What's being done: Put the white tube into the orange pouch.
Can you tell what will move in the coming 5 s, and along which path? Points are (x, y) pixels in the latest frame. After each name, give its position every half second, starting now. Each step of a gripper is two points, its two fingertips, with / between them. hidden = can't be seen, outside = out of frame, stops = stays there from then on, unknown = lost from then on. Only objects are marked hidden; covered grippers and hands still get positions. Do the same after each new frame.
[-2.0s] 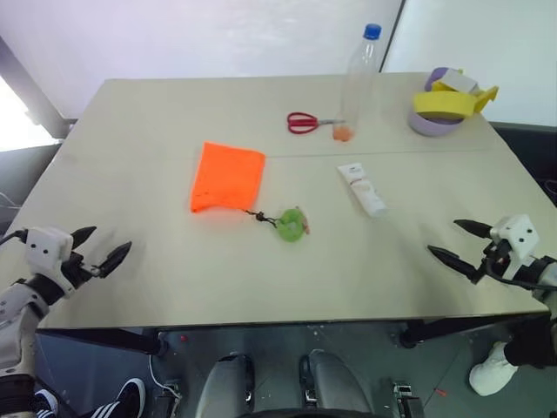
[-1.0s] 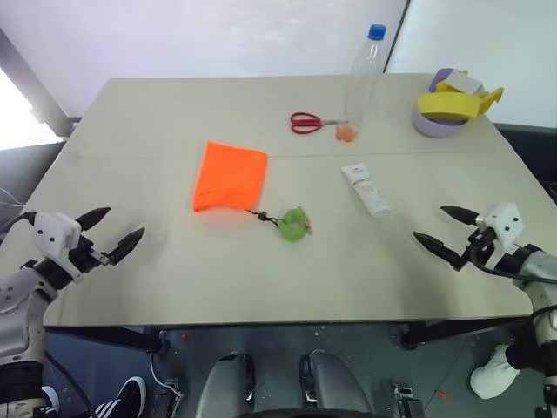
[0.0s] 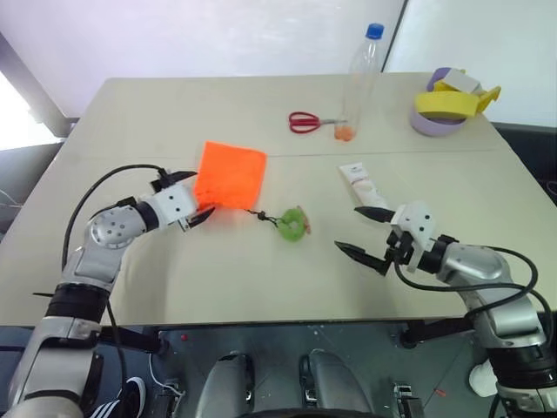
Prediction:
orange drawstring pouch: (229, 178) (231, 177) (231, 175) (231, 184) (229, 193) (227, 198) stops
white tube: (364, 189) (364, 189) (364, 189) (364, 189) (364, 189) (364, 189) (364, 189) (366, 189) (339, 192) (318, 216) (313, 221)
left gripper: (198, 172)/(216, 206) (204, 171)/(219, 203) (215, 185)/(215, 191) (231, 198)/(232, 205) (218, 206)/(219, 214) (215, 208)/(214, 216) (221, 211)/(220, 218) stops
right gripper: (353, 208)/(334, 241) (355, 206)/(335, 239) (356, 205)/(336, 237) (359, 202)/(337, 234) (365, 191)/(341, 220) (372, 181)/(346, 204) (379, 184)/(355, 199) (378, 196)/(355, 205) (350, 192)/(339, 199) (321, 223)/(313, 235) (320, 213)/(301, 235)

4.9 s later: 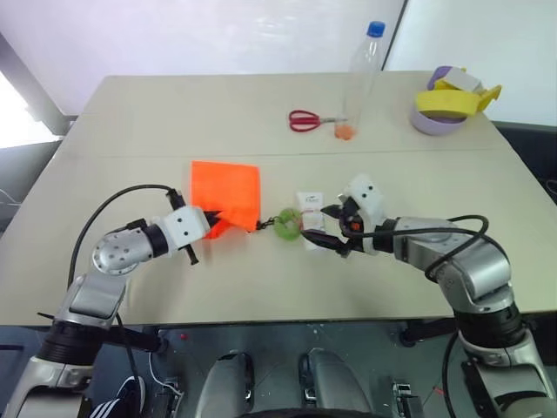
orange drawstring pouch: (226, 197) (226, 197) (230, 197) (230, 197) (230, 195) (231, 192) (232, 190) stops
white tube: (312, 221) (313, 221) (321, 218) (319, 211) (318, 208) (283, 240) (267, 237) (258, 222) (249, 208) (247, 206) (244, 201)
left gripper: (221, 211)/(220, 218) (223, 211)/(222, 218) (224, 212)/(224, 220) (226, 211)/(225, 219) (227, 209)/(227, 217) (231, 189)/(229, 197) (235, 191)/(235, 198) (240, 201)/(242, 207) (245, 211)/(248, 215) stops
right gripper: (320, 209)/(300, 232) (320, 227)/(302, 248) (333, 225)/(319, 238) (344, 220)/(334, 230) (346, 219)/(338, 225) (316, 235)/(307, 250) (300, 232)/(290, 248) (288, 224)/(279, 238) (276, 216)/(267, 227) (272, 217)/(262, 228) (265, 216)/(255, 224)

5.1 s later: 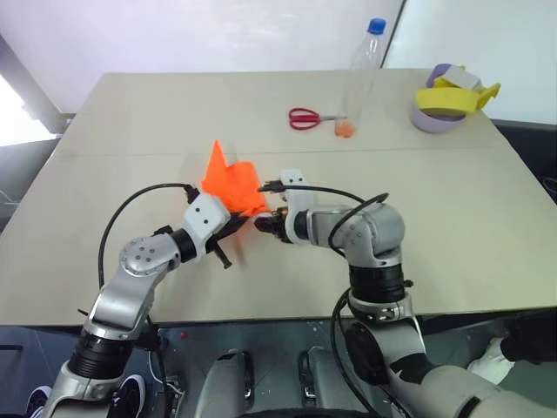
orange drawstring pouch: (233, 185) (230, 185) (233, 187) (230, 188) (228, 193) (227, 197) (227, 196) (227, 196) (226, 196) (213, 198) (211, 199)
white tube: (244, 200) (242, 199) (243, 196) (238, 199) (235, 208) (233, 213) (234, 214) (234, 214) (226, 207) (218, 204) (215, 207)
left gripper: (245, 211)/(249, 217) (246, 208)/(251, 213) (246, 213)/(252, 218) (244, 213)/(249, 219) (239, 221)/(245, 226) (235, 224)/(241, 229) (235, 223)/(241, 227) (234, 221)/(240, 226) (236, 221)/(242, 226) (236, 221)/(242, 225) (225, 229)/(231, 232)
right gripper: (264, 215)/(254, 223) (269, 214)/(259, 224) (269, 211)/(260, 219) (262, 212)/(250, 220) (279, 210)/(260, 227) (283, 211)/(265, 237) (275, 227)/(264, 243) (267, 244)/(264, 248) (256, 228)/(252, 233) (246, 225)/(243, 228) (285, 204)/(278, 222)

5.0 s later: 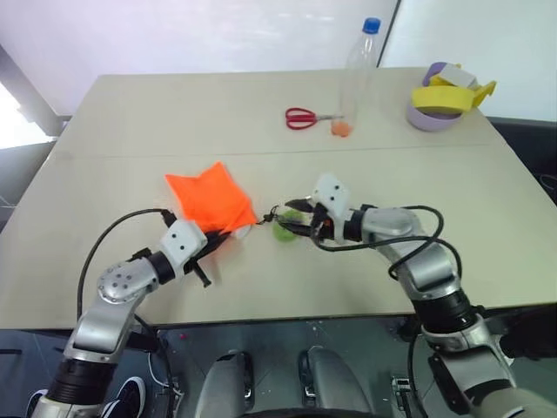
green drawstring ring: (288, 226) (288, 226) (290, 225) (297, 192) (294, 193) (292, 193) (292, 193) (292, 193) (292, 193) (290, 192) (298, 190)
left gripper: (225, 229)/(231, 232) (226, 226)/(233, 229) (227, 225)/(235, 228) (234, 213)/(246, 227) (242, 205)/(262, 224) (254, 197)/(278, 216) (262, 196)/(283, 212) (270, 199)/(279, 206) (268, 197)/(284, 209) (268, 198)/(280, 206) (271, 204)/(277, 209)
right gripper: (285, 204)/(278, 222) (299, 210)/(280, 230) (295, 215)/(289, 223) (303, 183)/(297, 189) (300, 184)/(294, 190) (298, 184)/(292, 190) (298, 185)/(292, 190) (298, 185)/(292, 190) (298, 185)/(292, 190) (296, 183)/(289, 189) (305, 181)/(298, 186)

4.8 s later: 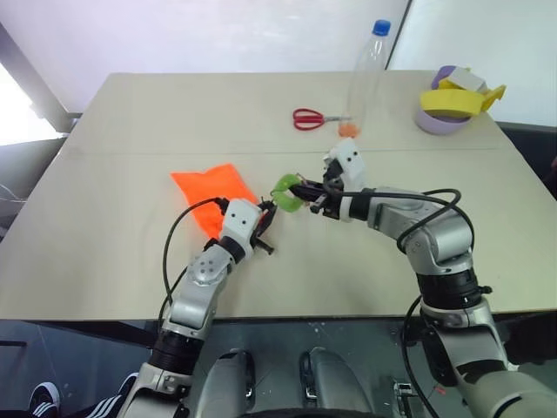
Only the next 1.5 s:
orange drawstring pouch: (217, 199) (223, 201) (229, 203) (235, 206)
green drawstring ring: (288, 192) (312, 186) (335, 180) (353, 184)
left gripper: (272, 201)/(278, 205) (270, 209)/(276, 214) (268, 217)/(275, 224) (259, 217)/(273, 234)
right gripper: (295, 183)/(288, 188) (319, 178)/(313, 183) (344, 173)/(337, 177) (364, 175)/(358, 179)

